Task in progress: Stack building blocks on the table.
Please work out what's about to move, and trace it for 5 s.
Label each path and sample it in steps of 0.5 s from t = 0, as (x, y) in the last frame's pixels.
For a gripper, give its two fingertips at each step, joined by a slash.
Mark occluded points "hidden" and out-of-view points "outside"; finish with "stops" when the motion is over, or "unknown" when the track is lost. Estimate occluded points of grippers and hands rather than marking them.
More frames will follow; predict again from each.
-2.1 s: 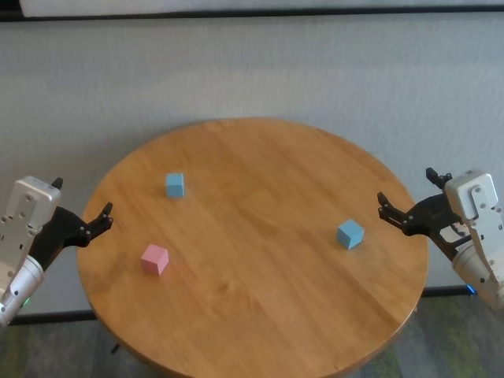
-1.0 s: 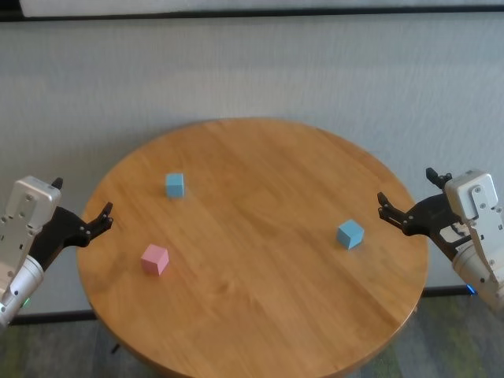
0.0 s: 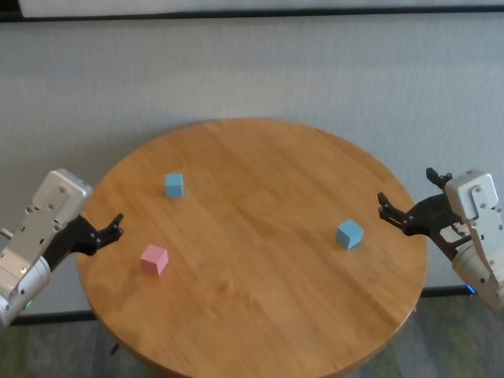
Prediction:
robot's left gripper: (68, 181)/(113, 210) (82, 199)/(126, 228) (96, 217)/(139, 243) (116, 224)/(158, 249) (116, 228)/(156, 253) (114, 232)/(154, 256) (116, 226)/(156, 250) (127, 222)/(167, 245) (135, 225)/(175, 248) (134, 233)/(174, 254) (135, 240)/(175, 261)

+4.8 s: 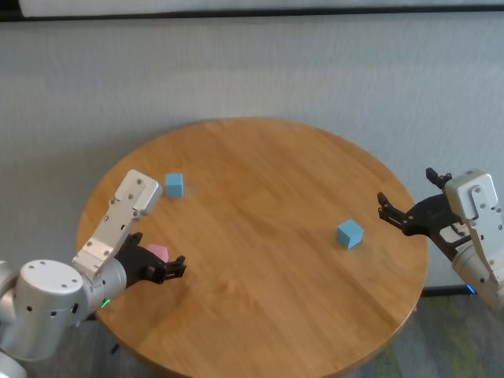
pink cube: (155, 260) (155, 260) (155, 260) (155, 260) (155, 260) (153, 257) (148, 251) (184, 228) (214, 222) (225, 224) (235, 231)
robot's left gripper: (135, 237)/(175, 258) (135, 243)/(174, 263) (133, 244)/(173, 265) (131, 244)/(170, 264) (132, 248)/(164, 264) (136, 252)/(156, 262) (139, 246)/(155, 253) (167, 228)/(183, 237) (201, 219)/(215, 229) (215, 220)/(229, 230) (225, 227)/(238, 237)

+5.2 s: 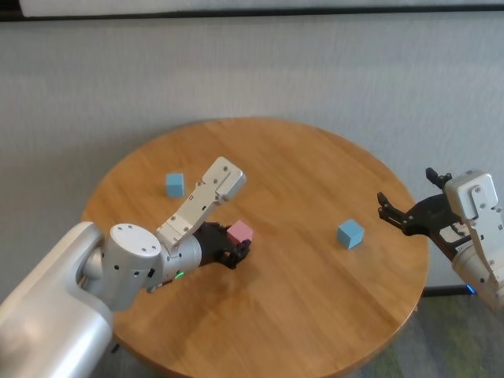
pink cube: (239, 235) (238, 243) stops
robot's left gripper: (227, 230)/(241, 240) (227, 233)/(244, 246) (213, 213)/(240, 234) (161, 179)/(196, 207) (138, 171)/(175, 201) (144, 172)/(181, 201) (147, 172)/(183, 202) stops
robot's right gripper: (379, 197)/(422, 175) (379, 197)/(422, 175) (379, 197)/(422, 175) (378, 197)/(422, 175) (372, 202)/(415, 178) (366, 218)/(407, 194) (363, 232)/(403, 212) (354, 240)/(392, 221) (341, 244)/(378, 224) (333, 242)/(370, 223) (330, 238)/(367, 221)

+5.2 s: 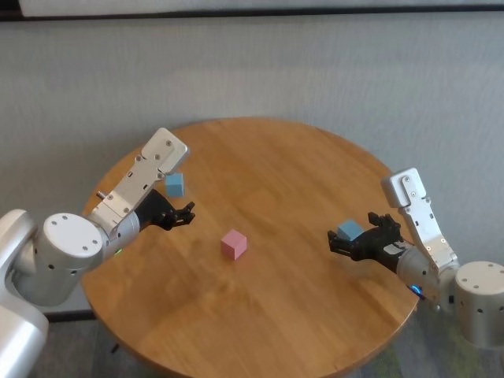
blue cube: (350, 234) (350, 234) (350, 234) (348, 231) (347, 228) (307, 227) (274, 231) (259, 229) (248, 227) (245, 233) (240, 234)
robot's right gripper: (330, 237)/(366, 220) (329, 238)/(366, 221) (332, 236)/(365, 221) (337, 236)/(358, 227) (334, 233)/(348, 226) (300, 231)/(313, 223) (261, 241)/(273, 231) (244, 241)/(255, 231) (236, 239)/(247, 229) (233, 242)/(245, 231) (229, 242)/(240, 232)

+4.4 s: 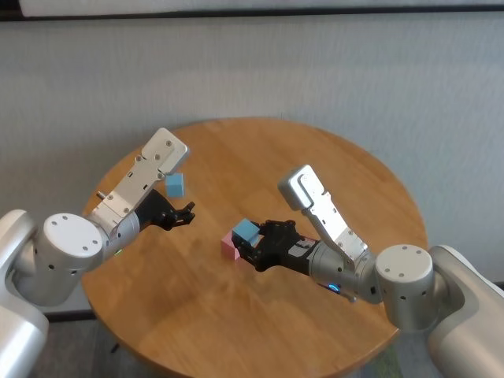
blue cube: (246, 233) (241, 234) (238, 233) stops
robot's right gripper: (234, 241)/(245, 231) (230, 242)/(241, 232) (226, 242)/(238, 232) (226, 242)/(237, 232) (225, 242)/(237, 232) (224, 241)/(236, 231) (223, 242)/(235, 232) (224, 241)/(235, 232) (225, 239)/(237, 230) (223, 240)/(238, 229) (217, 238)/(242, 219)

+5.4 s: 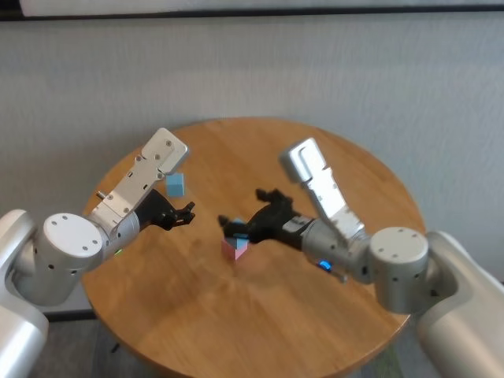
robot's left gripper: (148, 172)/(185, 202) (148, 172)/(185, 202) (146, 172)/(182, 202) (129, 171)/(168, 198) (114, 165)/(155, 187) (126, 158)/(166, 178) (143, 160)/(181, 181) (150, 162)/(187, 182) (154, 166)/(191, 186) (159, 171)/(195, 191) (160, 175)/(196, 194)
robot's right gripper: (225, 221)/(258, 199) (270, 198)/(305, 178) (301, 193)/(337, 174) (300, 194)/(337, 174) stops

